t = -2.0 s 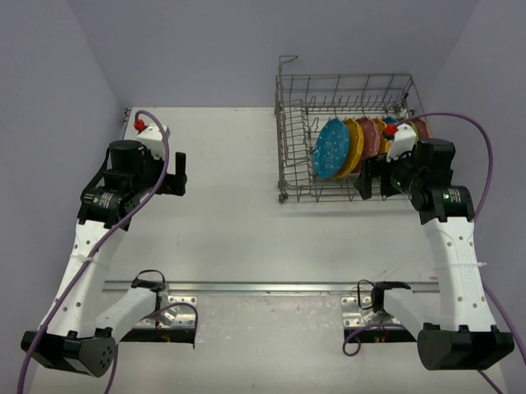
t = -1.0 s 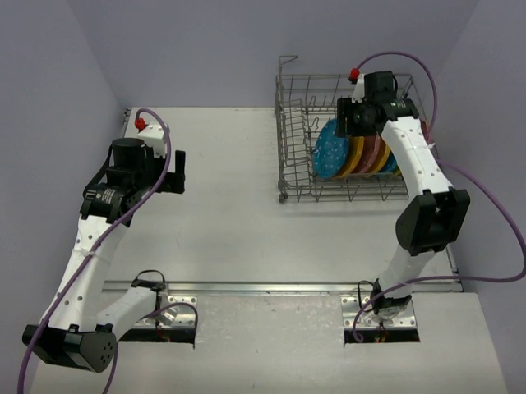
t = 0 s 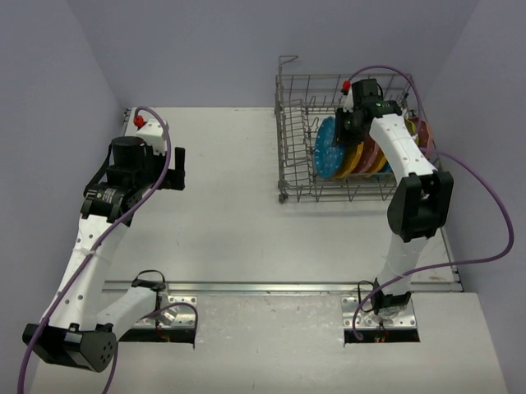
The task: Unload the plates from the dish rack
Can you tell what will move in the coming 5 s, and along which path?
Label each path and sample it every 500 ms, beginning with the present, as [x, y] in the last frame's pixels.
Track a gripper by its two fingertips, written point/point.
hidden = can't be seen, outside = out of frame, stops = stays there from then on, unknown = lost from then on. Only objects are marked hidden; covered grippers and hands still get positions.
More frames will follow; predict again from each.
blue dotted plate: [330, 148] [337, 133] [336, 129] [310, 139] [289, 155] [270, 167] [215, 167] [206, 202] [202, 190] stops
robot's left gripper: [151, 167]/[183, 173] [150, 167]/[183, 172] [163, 159]/[194, 168] [219, 145]/[233, 159] [257, 164]/[263, 170] [257, 163]/[258, 163] [204, 161]/[206, 160] [193, 195]/[196, 194] [191, 184]/[193, 183] [179, 182]/[187, 181] [145, 161]/[168, 166]
robot's right gripper: [334, 145]/[339, 145] [341, 138]/[347, 138] [352, 112]/[359, 112] [326, 119]/[329, 119] [303, 133]/[305, 133] [285, 146]/[287, 147] [292, 135]/[304, 139] [316, 126]/[328, 133] [318, 132]/[331, 139] [318, 134]/[330, 141] [338, 129]/[361, 130]

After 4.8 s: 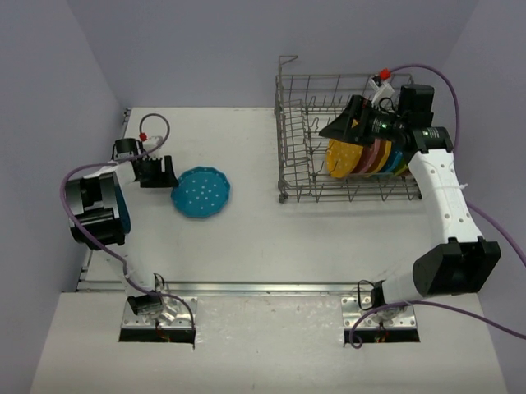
yellow dotted plate: [344, 149] [344, 149] [343, 148] [342, 148] [339, 135] [327, 128] [299, 148] [279, 168] [245, 173] [193, 167] [192, 185]
robot's left gripper: [163, 184]/[178, 184] [134, 122]/[166, 133] [135, 139]/[165, 151] [138, 142]/[169, 154] [148, 133]/[179, 144] [202, 137]/[219, 148] [256, 155]/[266, 163] [265, 156]/[265, 156] [224, 164]/[225, 164] [172, 168]/[174, 167] [176, 180]/[178, 180]
robot's right gripper: [322, 132]/[339, 138] [349, 138]/[369, 139] [341, 148]/[360, 149] [343, 147]/[349, 148] [357, 121]/[364, 121] [341, 116]/[346, 116] [310, 137]/[312, 138] [294, 151]/[296, 152] [288, 144]/[299, 147] [306, 136]/[323, 138] [310, 137]/[325, 139]

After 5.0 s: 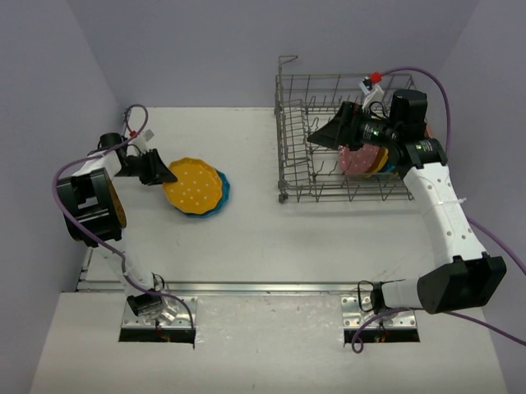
pink dotted plate: [359, 147] [359, 147] [359, 147] [359, 147] [359, 147] [359, 147] [359, 147] [358, 147] [360, 135] [347, 120] [314, 128]
robot's left gripper: [176, 180]/[178, 180] [174, 190]/[181, 188] [170, 183]/[185, 184] [176, 181]/[191, 182] [163, 159]/[187, 161] [133, 121]/[167, 128] [143, 131]/[176, 140] [147, 134]/[179, 143] [161, 140]/[190, 149] [177, 135]/[202, 145] [225, 145]/[240, 157]
robot's right gripper: [310, 137]/[325, 139] [310, 138]/[325, 139] [310, 138]/[325, 139] [310, 138]/[325, 140] [323, 135]/[347, 136] [366, 136]/[379, 135] [368, 148]/[382, 149] [363, 150]/[368, 151] [368, 148]/[374, 148] [359, 118]/[365, 118] [328, 127]/[331, 128]

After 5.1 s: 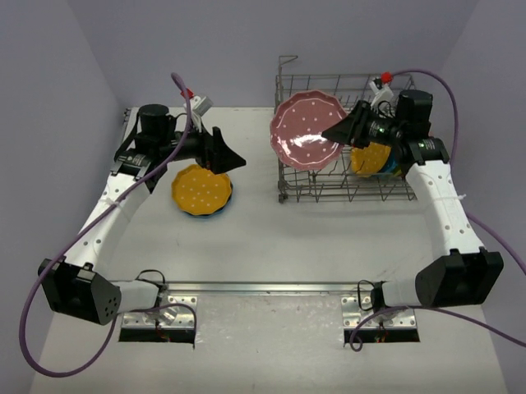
pink dotted plate: [309, 130] [288, 154] [277, 165] [236, 164] [213, 174] [200, 184] stops
robot's left gripper: [230, 149]/[245, 161] [246, 159]/[258, 166] [258, 164]/[260, 166] [223, 167]/[225, 167] [186, 179]/[188, 178] [181, 186]/[187, 183] [153, 167]/[177, 170] [137, 145]/[169, 152] [148, 146]/[179, 154] [152, 144]/[184, 153] [151, 140]/[183, 149]
robot's right gripper: [323, 134]/[326, 135] [298, 157]/[300, 158] [291, 165]/[293, 165] [286, 160]/[299, 160] [292, 155]/[307, 155] [293, 152]/[308, 152] [301, 144]/[322, 141] [340, 165]/[369, 163] [360, 164]/[390, 165] [361, 136]/[384, 137] [372, 129]/[394, 129]

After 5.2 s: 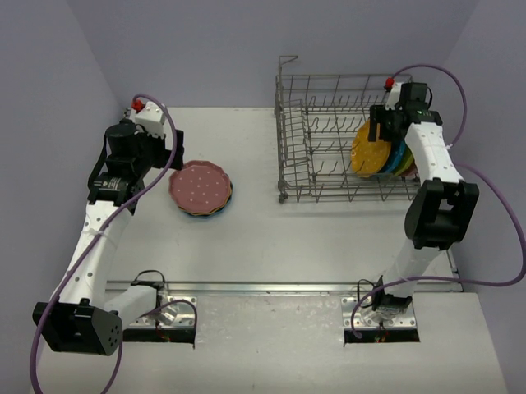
yellow dotted plate: [372, 148] [369, 147] [372, 137] [367, 120] [353, 125] [320, 138] [282, 166] [266, 181] [240, 183] [204, 180] [200, 183]
robot's left gripper: [151, 140]/[183, 149] [151, 140]/[183, 148] [151, 137]/[183, 145] [159, 131]/[190, 139] [189, 138]/[213, 148] [216, 144]/[232, 150] [240, 157]/[251, 163] [252, 173]/[254, 174] [211, 168]/[213, 168] [182, 174]/[184, 173] [172, 174]/[181, 171]
robot's right gripper: [370, 137]/[391, 137] [375, 142]/[380, 142] [379, 130]/[386, 130] [377, 109]/[383, 109] [368, 113]/[373, 113] [341, 118]/[344, 119] [283, 156]/[285, 156] [277, 160]/[279, 160] [281, 155]/[293, 155] [307, 138]/[321, 141] [320, 141]/[338, 140]

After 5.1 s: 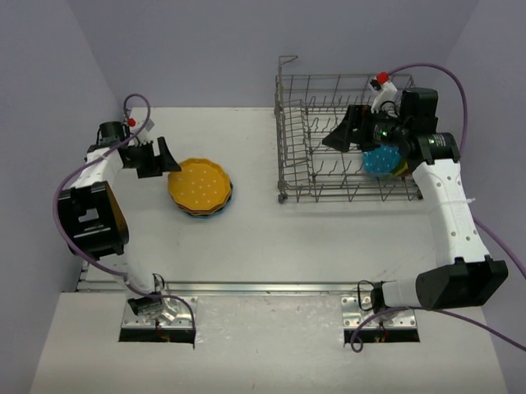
blue dotted plate: [384, 147] [384, 147] [384, 147] [384, 147] [385, 144] [383, 116] [350, 110] [316, 143] [282, 176] [245, 186] [203, 174]
robot's left gripper: [165, 173]/[180, 170] [128, 130]/[160, 137] [174, 130]/[203, 142] [174, 133]/[203, 145] [175, 134]/[204, 146] [175, 129]/[206, 141] [204, 135]/[228, 147] [229, 149]/[245, 159] [247, 174]/[248, 176] [218, 177]/[219, 177] [178, 176]/[181, 175]
robot's right gripper: [325, 140]/[346, 139] [372, 134]/[402, 134] [384, 144]/[407, 146] [392, 141]/[402, 141] [394, 139]/[399, 139] [401, 105]/[407, 104] [371, 104]/[376, 104] [295, 160]/[297, 159] [283, 169]/[285, 168] [278, 169]/[290, 163] [288, 158]/[306, 151]

